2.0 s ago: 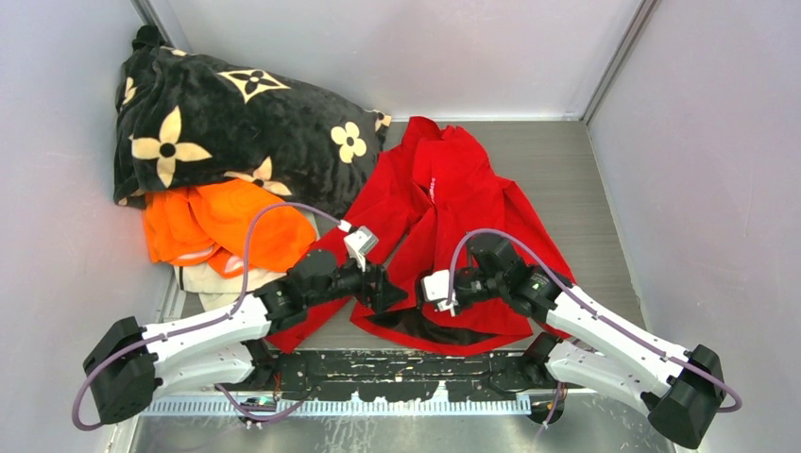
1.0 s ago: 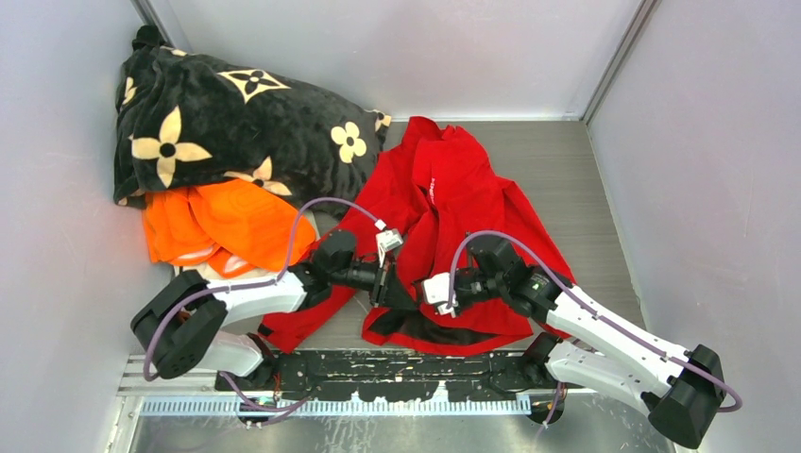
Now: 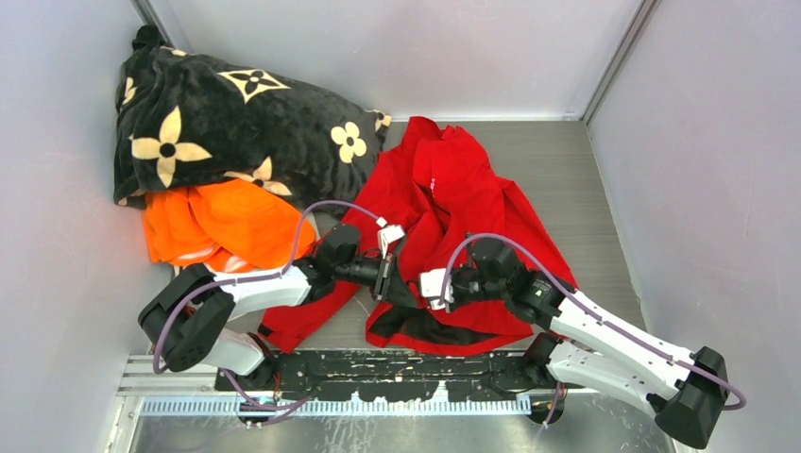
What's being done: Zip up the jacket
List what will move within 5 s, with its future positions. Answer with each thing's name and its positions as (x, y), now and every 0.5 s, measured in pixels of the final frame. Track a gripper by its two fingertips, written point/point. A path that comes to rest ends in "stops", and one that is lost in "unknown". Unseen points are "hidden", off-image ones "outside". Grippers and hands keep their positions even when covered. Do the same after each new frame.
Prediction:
robot's left gripper: (418, 304)/(418, 304) (416, 310)/(416, 310) (409, 318)/(410, 319) (379, 303)/(386, 311) (387, 325)/(396, 324) (397, 317)/(405, 314) (388, 299)/(393, 292) (390, 298)/(392, 296) (389, 297)/(389, 297) (386, 300)/(387, 299) (379, 302)/(383, 293)
robot's right gripper: (426, 286)/(426, 286) (423, 288)/(423, 288) (419, 302)/(419, 302) (416, 306)/(416, 306) (410, 302)/(410, 302) (403, 300)/(403, 300) (400, 300)/(400, 300) (399, 295)/(399, 295) (399, 285)/(399, 285) stops

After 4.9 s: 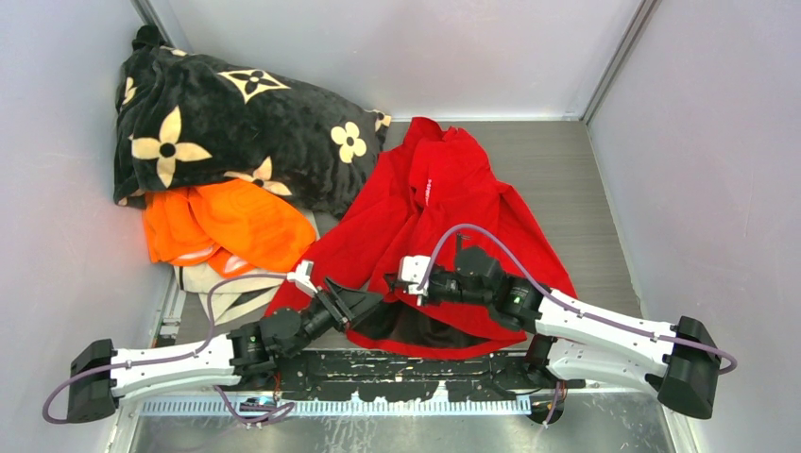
robot's left gripper: (378, 302)/(382, 294) (386, 295)/(391, 286) (391, 286)/(395, 281) (401, 278)/(401, 278) (406, 276)/(406, 276) (393, 293)/(393, 293) (389, 291)/(396, 290) (380, 266)/(394, 283) (394, 266)/(404, 282) (398, 277)/(398, 277) (393, 285)/(393, 285)
robot's right gripper: (395, 283)/(395, 283) (394, 281)/(394, 281) (395, 281)/(395, 281) (402, 278)/(402, 278) (413, 270)/(413, 270) (412, 256)/(412, 256) (408, 266)/(408, 266) (409, 273)/(409, 273) (408, 275)/(408, 275) (406, 271)/(406, 271) (402, 275)/(402, 275)

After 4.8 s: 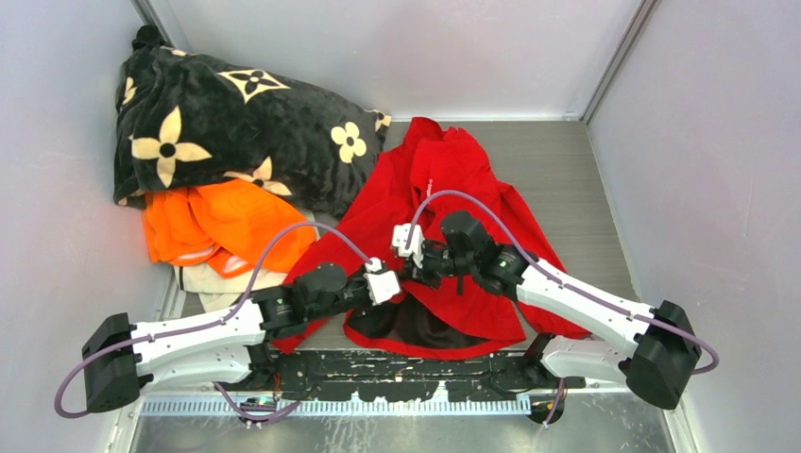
robot's left gripper: (394, 285)/(394, 285) (391, 300)/(391, 300) (383, 310)/(383, 310) (377, 297)/(377, 297) (383, 291)/(383, 291) (391, 287)/(391, 287) (389, 275)/(389, 275) (376, 268)/(381, 277) (365, 276)/(373, 284) (373, 314)/(379, 317) (365, 312)/(376, 315)
robot's right gripper: (399, 274)/(399, 274) (395, 294)/(395, 294) (389, 301)/(389, 301) (387, 288)/(387, 288) (390, 281)/(390, 281) (389, 300)/(389, 300) (399, 266)/(399, 266) (404, 277)/(404, 277) (400, 294)/(400, 294) (385, 299)/(385, 299) (377, 296)/(377, 296)

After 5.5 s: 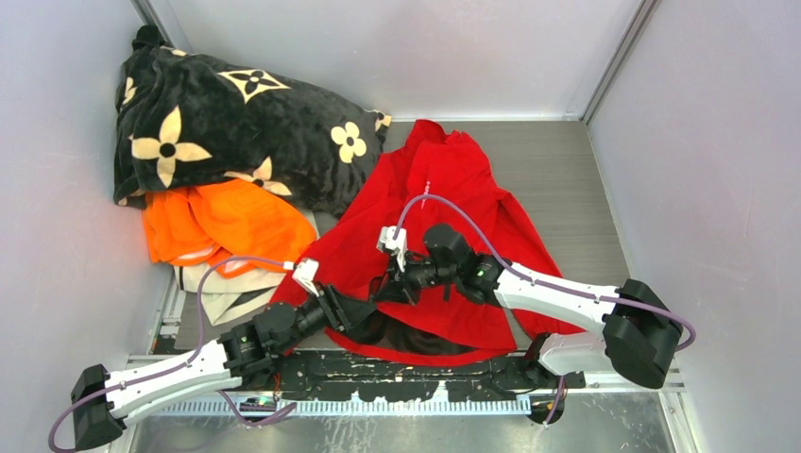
robot's left gripper: (366, 300)/(375, 302) (362, 294)/(373, 295) (363, 291)/(373, 286) (375, 286)/(375, 286) (382, 284)/(382, 284) (377, 278)/(378, 278) (349, 285)/(361, 281) (363, 279)/(381, 273) (404, 278)/(417, 275) (422, 286)/(422, 286) (423, 282)/(423, 282)
robot's right gripper: (375, 298)/(375, 298) (379, 300)/(379, 300) (381, 297)/(381, 297) (384, 302)/(384, 302) (380, 314)/(380, 314) (396, 302)/(396, 302) (410, 295)/(410, 295) (408, 307)/(408, 307) (410, 312)/(410, 312) (411, 314)/(411, 314) (419, 318)/(419, 318)

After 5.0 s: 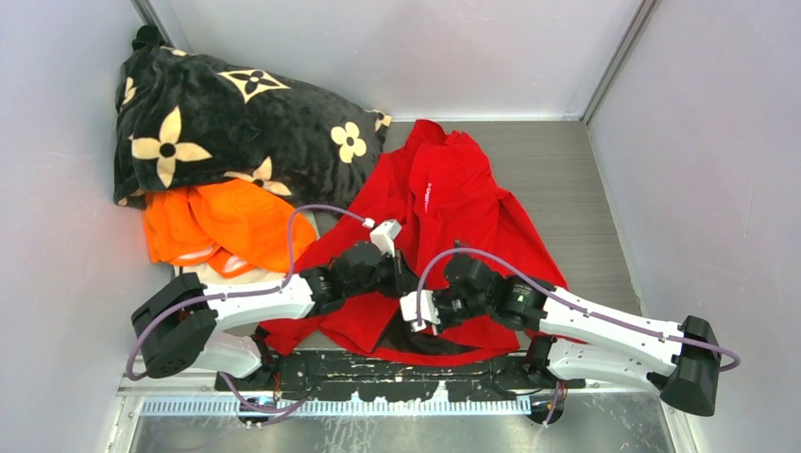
robot's left gripper: (424, 282)/(424, 282) (430, 275)/(430, 275) (429, 279)/(429, 279) (425, 279)/(425, 279) (395, 256)/(409, 259) (396, 286)/(408, 285) (422, 291)/(427, 290) (428, 281)/(428, 281) (410, 278)/(417, 278) (372, 293)/(383, 295) (359, 309)/(374, 313)
robot's right gripper: (419, 318)/(419, 318) (432, 307)/(432, 307) (428, 312)/(428, 312) (425, 313)/(425, 313) (431, 325)/(431, 325) (430, 325)/(430, 325) (430, 325)/(430, 325) (433, 329)/(433, 329) stops

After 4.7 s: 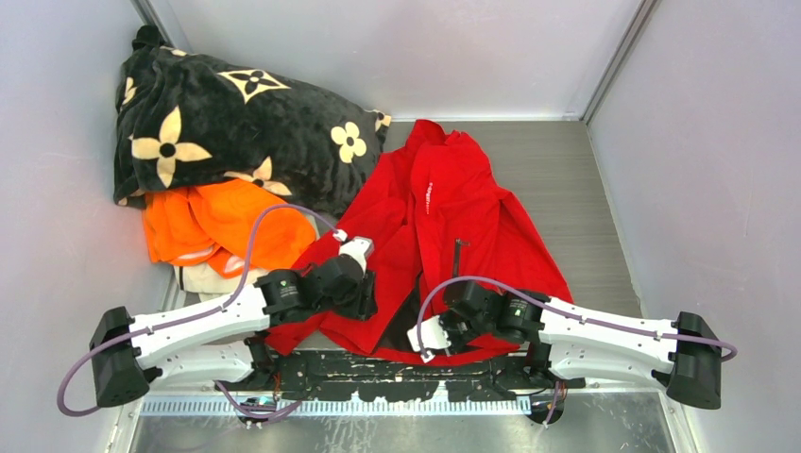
robot's left gripper: (362, 303)/(375, 307) (363, 312)/(378, 316) (362, 327)/(376, 332) (357, 356)/(368, 355) (361, 351)/(369, 348) (366, 336)/(373, 331) (364, 324)/(371, 316) (362, 316)/(365, 306) (359, 312)/(361, 302) (359, 305)/(359, 304) (367, 310)/(367, 310)

